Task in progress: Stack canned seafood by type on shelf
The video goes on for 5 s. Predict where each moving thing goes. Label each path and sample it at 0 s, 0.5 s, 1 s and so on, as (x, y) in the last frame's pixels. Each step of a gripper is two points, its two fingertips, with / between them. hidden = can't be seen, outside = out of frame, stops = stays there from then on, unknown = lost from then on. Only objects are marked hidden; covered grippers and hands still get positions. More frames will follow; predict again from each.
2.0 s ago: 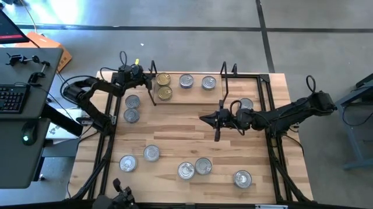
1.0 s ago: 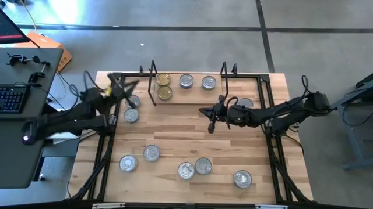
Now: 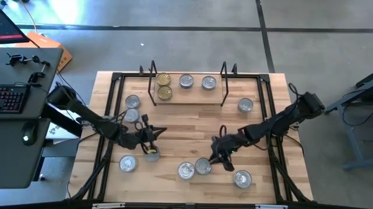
silver seafood can: (203, 166) (197, 154) (191, 142) (188, 136) (189, 134) (189, 131) (189, 130) (188, 128) (190, 126) (185, 127) (185, 127)
robot's left gripper: (167, 128)/(167, 128) (173, 124)/(173, 124) (174, 124)/(174, 124) (174, 133)/(175, 134) (179, 139)/(179, 144) (181, 137)/(180, 143) (180, 135)/(180, 141) (180, 134)/(180, 141) (167, 130)/(168, 136) (162, 128)/(164, 134) (170, 133)/(170, 139)
robot's right gripper: (210, 163)/(209, 161) (201, 166)/(201, 166) (186, 138)/(186, 138) (192, 131)/(192, 131) (190, 149)/(188, 145) (188, 139)/(187, 137) (190, 140)/(189, 134) (190, 136)/(190, 135) (190, 131)/(190, 131) (184, 114)/(184, 114) (186, 131)/(186, 125)

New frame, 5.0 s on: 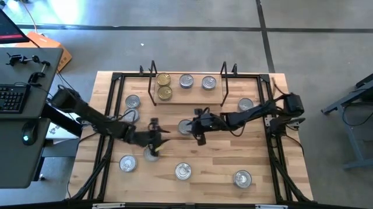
silver seafood can: (185, 127) (186, 127) (189, 125) (189, 125) (188, 125) (186, 121) (185, 117) (185, 107) (186, 96) stops
robot's left gripper: (170, 133)/(170, 139) (187, 131)/(185, 136) (187, 131)/(186, 132) (188, 129)/(188, 129) (189, 129)/(189, 129) (189, 129)/(189, 129) (177, 123)/(177, 123) (161, 119)/(161, 120) (152, 123)/(152, 123) (141, 120)/(141, 120) (141, 120)/(142, 122)
robot's right gripper: (186, 131)/(186, 125) (193, 141)/(192, 136) (196, 138)/(197, 133) (196, 138)/(197, 132) (191, 134)/(190, 125) (190, 131)/(191, 126) (187, 126)/(188, 121) (189, 103)/(190, 99) (187, 105)/(188, 96) (183, 109)/(184, 100) (193, 109)/(193, 106)

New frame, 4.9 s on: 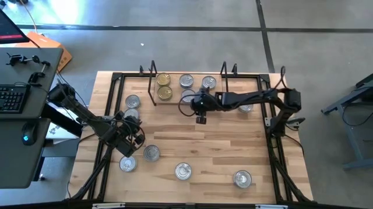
silver seafood can: (132, 116) (132, 116) (132, 116) (132, 116) hidden hidden (133, 115) (136, 115) (140, 117) stops
robot's left gripper: (141, 120)/(142, 121) (137, 120)/(138, 121) (135, 119)/(137, 121) (133, 118)/(137, 121) (134, 117)/(138, 120) (140, 118)/(142, 119) (147, 122)/(148, 123) (150, 115)/(153, 119) (158, 118)/(160, 123) (159, 120)/(161, 124) (168, 128)/(168, 133)
robot's right gripper: (193, 109)/(194, 104) (187, 102)/(187, 102) (196, 100)/(196, 99) (192, 100)/(192, 99) (185, 120)/(186, 120) (202, 130)/(202, 129) (225, 131)/(225, 131) (236, 120)/(239, 116) (239, 111)/(244, 106) (237, 117)/(238, 116) (216, 133)/(217, 131)

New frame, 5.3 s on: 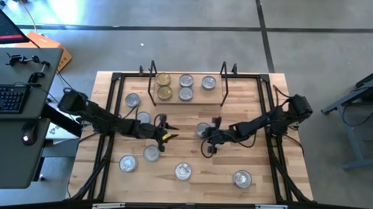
silver seafood can: (203, 131) (202, 130) (201, 129) (203, 129) (205, 129) (206, 123) (206, 115) (205, 102) (206, 97) (206, 96) (209, 94)
robot's left gripper: (179, 130)/(178, 135) (190, 133)/(187, 138) (195, 130)/(193, 134) (198, 134)/(198, 134) (203, 134)/(203, 134) (204, 135)/(204, 135) (186, 126)/(186, 127) (171, 126)/(172, 126) (169, 127)/(169, 127) stops
robot's right gripper: (202, 137)/(203, 135) (196, 136)/(196, 135) (203, 142)/(203, 140) (207, 149)/(207, 143) (207, 140)/(207, 133) (204, 136)/(205, 130) (208, 122)/(209, 118) (204, 102)/(204, 98) (204, 103)/(205, 95) (202, 106)/(203, 100) (209, 99)/(209, 98)

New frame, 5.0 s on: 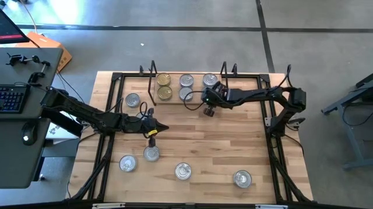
silver seafood can: (152, 153) (152, 153) (152, 153) (152, 153) (152, 153) (152, 153) (152, 153) (152, 153) (152, 153) (155, 148) (161, 137)
robot's left gripper: (169, 128)/(169, 128) (169, 128)/(169, 128) (169, 127)/(169, 127) (169, 127)/(170, 127) (169, 127)/(170, 127) (159, 125)/(159, 125) (160, 131)/(160, 131) (167, 139)/(167, 139) (155, 147)/(153, 154) (154, 154)/(153, 160) (161, 142)/(161, 142)
robot's right gripper: (209, 99)/(209, 98) (205, 95)/(206, 94) (203, 83)/(203, 83) (207, 84)/(207, 84) (207, 84)/(207, 84) (185, 91)/(185, 91) (183, 138)/(183, 138) (195, 133)/(195, 133) (197, 135)/(197, 135) (196, 134)/(196, 134) (195, 132)/(195, 132)

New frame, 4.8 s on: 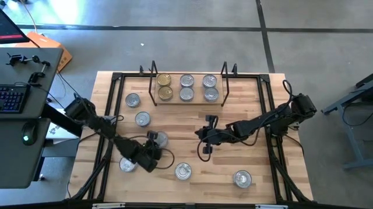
silver seafood can: (160, 139) (164, 134) (169, 126) (172, 95) hidden hidden hidden hidden hidden (163, 78) (163, 78)
robot's left gripper: (158, 145)/(158, 146) (164, 141)/(164, 141) (168, 134)/(168, 134) (176, 101)/(176, 101) (164, 80)/(164, 81) (167, 79)/(167, 79) (166, 80)/(166, 80) (165, 80)/(166, 82) (169, 80)/(171, 84) (177, 140)/(177, 144) (178, 159)/(178, 160)
robot's right gripper: (195, 132)/(195, 132) (192, 130)/(192, 130) (189, 132)/(189, 132) (197, 137)/(197, 137) (197, 137)/(197, 137) (197, 137)/(197, 137) (197, 137)/(197, 137) (197, 137)/(197, 137) (197, 137)/(197, 137) (192, 136)/(192, 136) (190, 146)/(190, 146)

